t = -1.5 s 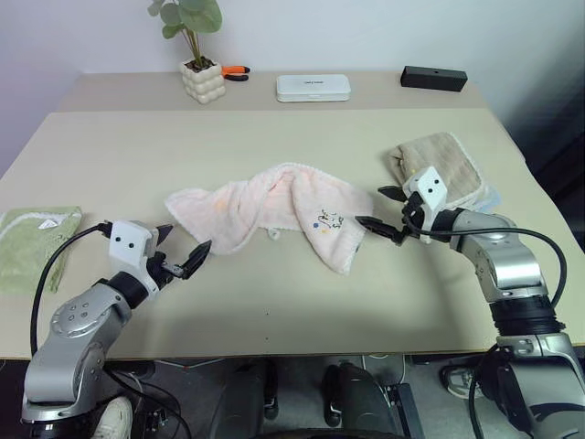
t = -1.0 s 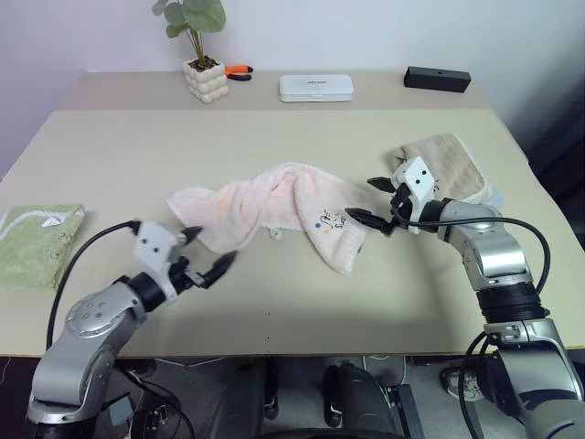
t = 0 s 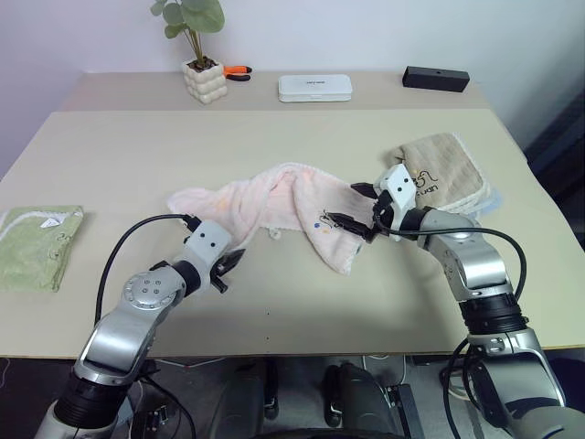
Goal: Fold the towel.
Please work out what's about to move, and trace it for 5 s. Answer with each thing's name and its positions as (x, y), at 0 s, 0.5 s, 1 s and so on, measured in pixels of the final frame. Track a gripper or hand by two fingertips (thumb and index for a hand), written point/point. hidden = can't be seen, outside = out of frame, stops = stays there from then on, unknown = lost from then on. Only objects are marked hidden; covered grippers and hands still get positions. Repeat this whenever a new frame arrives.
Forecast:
pink towel: (276, 209) (277, 207) (278, 206) (284, 202) (268, 207) (251, 211) (245, 213) stops
left gripper: (219, 235)/(246, 249) (213, 228)/(231, 238) (207, 222)/(217, 226) (185, 198)/(190, 200) (156, 206)/(160, 208) (128, 214)/(131, 216) (123, 208)/(128, 211) (105, 199)/(132, 206) (131, 186)/(168, 197) (264, 218)/(287, 245) (261, 223)/(285, 251)
right gripper: (350, 186)/(327, 214) (355, 185)/(340, 204) (360, 184)/(353, 194) (366, 169)/(364, 172) (367, 170)/(365, 174) (368, 172)/(365, 177) (354, 169)/(350, 175) (355, 166)/(346, 178) (394, 179)/(368, 198) (355, 222)/(351, 219) (363, 212)/(358, 209)
human hand: outside outside outside outside outside outside outside outside (560, 132)/(552, 138) (549, 136)/(540, 142) (554, 130)/(546, 137)

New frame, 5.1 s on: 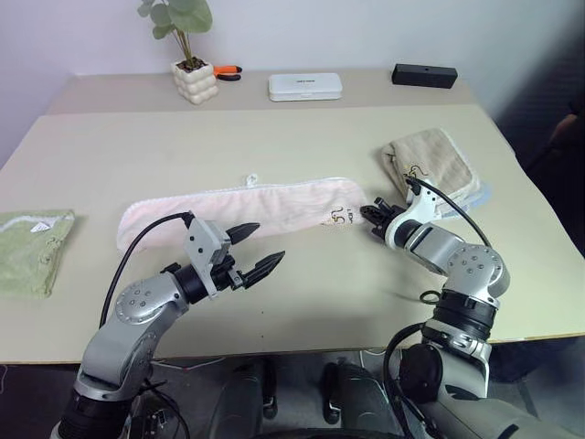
left gripper: (261, 224)/(285, 252) (259, 223)/(285, 250) (258, 222)/(284, 248) (254, 220)/(281, 245) (232, 212)/(261, 234) (206, 225)/(238, 240) (179, 270)/(211, 262) (170, 226)/(173, 221) (172, 205)/(175, 201) (176, 177)/(179, 174) (240, 184)/(245, 182)
right gripper: (364, 212)/(360, 209) (333, 213)/(330, 212) (303, 213)/(299, 215) (283, 210)/(278, 216) (304, 177)/(295, 190) (289, 215)/(286, 218) (286, 165)/(271, 210) (272, 167)/(255, 212) (272, 171)/(255, 216) (274, 176)/(256, 221) (282, 175)/(264, 218)
human hand: (558, 136)/(551, 142) (565, 150)/(557, 156) (572, 164)/(564, 171) (578, 165)/(571, 173) (583, 168)/(580, 177) (583, 168)/(581, 177) (581, 169)/(577, 177) (560, 168)/(551, 174) (560, 174)/(551, 179) (565, 177)/(556, 181) (569, 177)/(560, 183)

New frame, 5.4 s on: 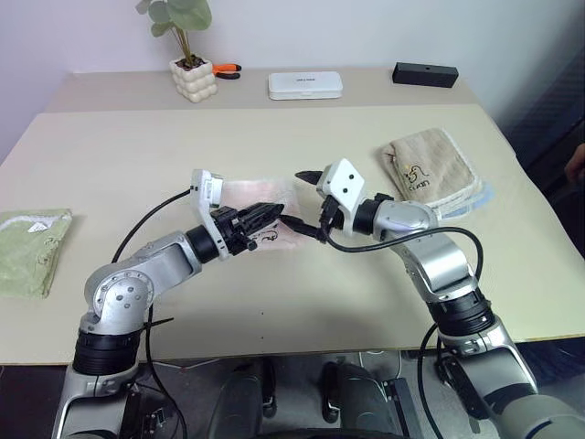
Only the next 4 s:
pink towel: (255, 215) (255, 217) (255, 217) (255, 217) (270, 215) (235, 216) (139, 226) (44, 236) (6, 239)
left gripper: (281, 207)/(284, 205) (197, 179)/(209, 182) (225, 226)/(234, 229) (176, 221)/(206, 213) (224, 239)/(239, 222) (239, 240)/(247, 219) outside outside outside
right gripper: (294, 175)/(276, 215) (302, 186)/(301, 190) (269, 224)/(266, 228) (297, 190)/(282, 238) (288, 194)/(276, 242) (286, 194)/(274, 242) (288, 193)/(277, 240) (290, 192)/(280, 238) (298, 184)/(286, 228)

